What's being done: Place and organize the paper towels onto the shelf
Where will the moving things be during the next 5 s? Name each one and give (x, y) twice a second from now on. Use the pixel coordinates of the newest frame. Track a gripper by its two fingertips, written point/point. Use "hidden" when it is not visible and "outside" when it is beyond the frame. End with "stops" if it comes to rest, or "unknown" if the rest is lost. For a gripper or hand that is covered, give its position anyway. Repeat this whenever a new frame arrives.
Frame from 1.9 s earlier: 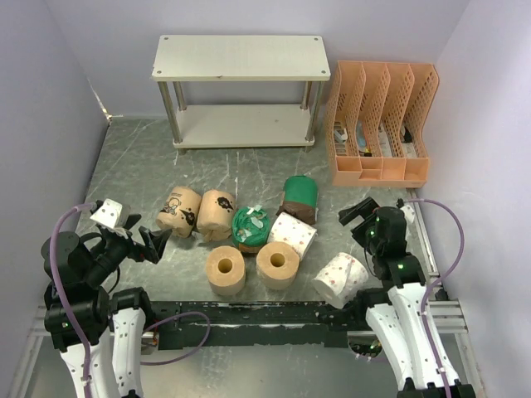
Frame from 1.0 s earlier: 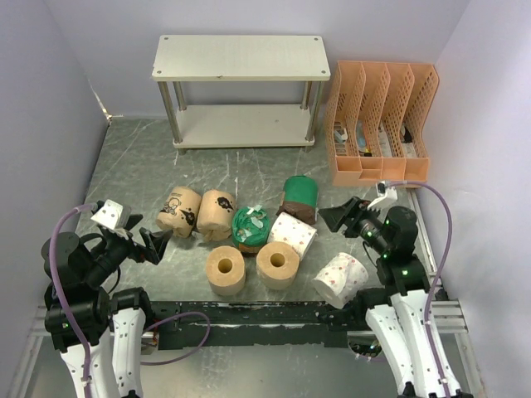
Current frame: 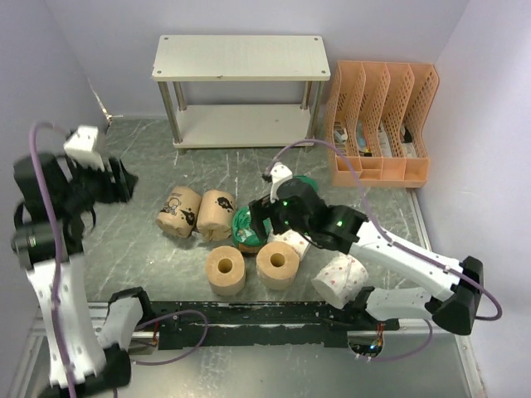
plain tan paper roll: (226, 270) (226, 270) (226, 270) (226, 270) (226, 270) (226, 270) (226, 270) (226, 270) (227, 269) (227, 254) (228, 213)
robot's left gripper: (113, 173)/(137, 177) (101, 169)/(126, 171) (103, 186)/(129, 189) (138, 200)/(158, 215) (190, 224)/(195, 252) (207, 251)/(204, 283) (218, 260)/(208, 291) (229, 269)/(216, 297) (229, 262)/(223, 285) (225, 268)/(224, 270) (223, 236)/(223, 239)
robot's right gripper: (252, 223)/(277, 209) (208, 291)/(223, 267) (214, 285)/(229, 262) (223, 275)/(247, 253) (281, 207)/(312, 211) (298, 195)/(325, 206) (298, 197)/(323, 208) (306, 200)/(330, 213) stops

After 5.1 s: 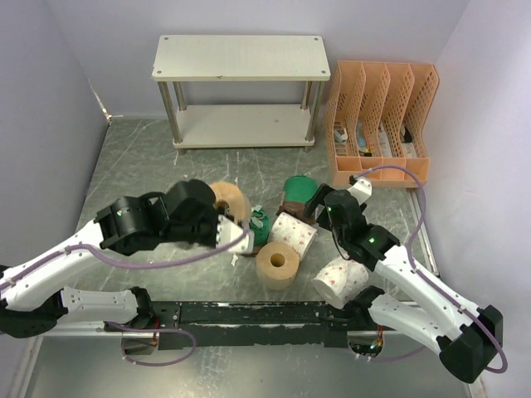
plain tan paper roll: (228, 206) hidden hidden (194, 112) (192, 116) stops
robot's left gripper: (222, 220)/(222, 223) (214, 144)/(216, 147) (225, 109)/(227, 111) (208, 113)/(209, 116) (203, 112)/(207, 117) (198, 113)/(203, 119) (197, 107)/(213, 128) (259, 185)/(262, 216) (278, 265)/(263, 297) (269, 269)/(256, 297) (273, 254)/(264, 280)
robot's right gripper: (308, 203)/(333, 214) (308, 201)/(333, 212) (316, 200)/(343, 211) (326, 196)/(355, 205) (325, 195)/(354, 205) (329, 198)/(358, 207) (330, 201)/(359, 211) (339, 203)/(367, 215) (347, 205)/(375, 220) (363, 209)/(385, 228) (364, 211)/(384, 230)

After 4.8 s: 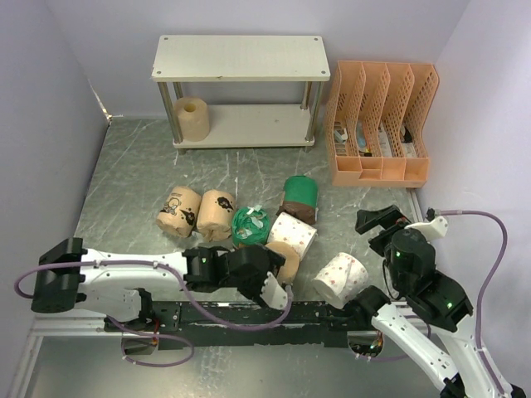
plain tan paper roll: (277, 265) (283, 266) (284, 267) (282, 266) (278, 248) (271, 200) (263, 153) (248, 132) (236, 119) (227, 116) (222, 115)
robot's left gripper: (274, 254)/(265, 281) (279, 254)/(271, 279) (283, 254)/(274, 280) (284, 260)/(274, 287) (280, 266)/(272, 287) (273, 277)/(272, 279) (262, 181)/(261, 184) (257, 141)/(257, 144) (242, 124)/(243, 127) (229, 119)/(231, 126) (222, 104)/(231, 130)

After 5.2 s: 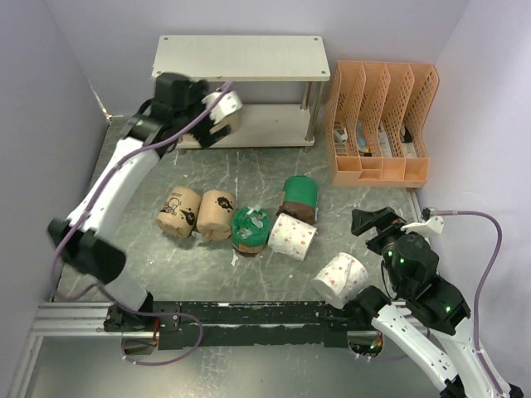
roll in printed brown wrapper: (179, 211) (179, 211) (179, 211) (179, 211) (180, 211) (182, 210) (194, 198) (208, 168) (253, 147) (266, 111) (261, 113)
robot's left gripper: (205, 105)/(219, 133) (160, 195)/(167, 223) (163, 201)/(169, 229) (168, 211)/(171, 237) (169, 207)/(174, 227) (173, 216)/(173, 216) (180, 198)/(180, 198) (191, 168)/(191, 168) (246, 155)/(246, 155) (259, 118)/(259, 118) (255, 120)/(255, 120)

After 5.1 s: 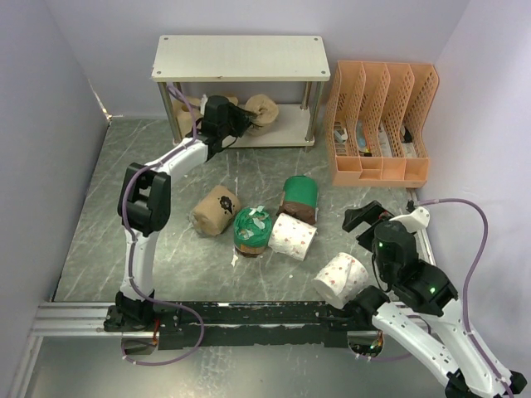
roll in printed brown wrapper: (216, 211) (216, 211) (216, 211) (216, 211) (216, 211) (216, 211) (219, 214) (223, 209) (248, 187) (279, 152) (290, 119)
robot's left gripper: (252, 123)/(256, 114) (237, 127)/(255, 114) (196, 185)/(205, 213) (195, 204)/(195, 233) (203, 205)/(200, 231) (208, 200)/(206, 219) (208, 211)/(208, 211) (211, 202)/(211, 202) (226, 182)/(226, 182) (271, 157)/(271, 157) (286, 118)/(286, 118)

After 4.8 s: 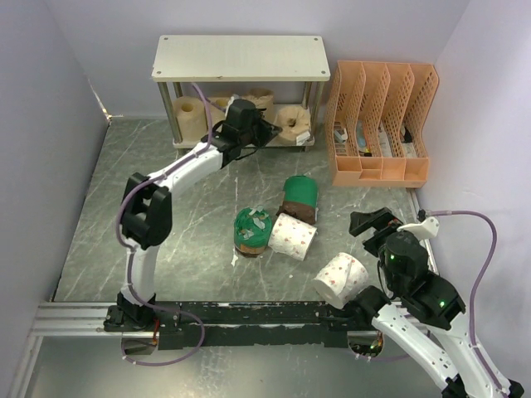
roll in printed brown wrapper: (292, 124) (286, 111) (288, 118) (287, 120) (286, 120) (286, 120) (286, 120) (286, 120) (286, 120) (286, 120) hidden
roll in green and brown wrapper: (252, 231) (252, 231) (252, 231) (252, 231) (252, 231) (252, 231) (253, 230) (253, 229) (254, 218) (283, 170) (315, 96)
robot's left gripper: (282, 131)/(282, 131) (279, 118)/(279, 118) (278, 123)/(284, 114) (258, 140)/(277, 127) (158, 168)/(186, 180) (139, 193)/(163, 200) (147, 196)/(169, 203) stops
robot's right gripper: (354, 213)/(376, 229) (354, 213)/(377, 230) (353, 213)/(376, 230) (335, 212)/(362, 223) (264, 234)/(289, 217) (241, 243)/(261, 219) (241, 249)/(258, 226) (250, 238)/(252, 236) (251, 234)/(252, 233) (266, 185)/(268, 184) (305, 98)/(307, 98)

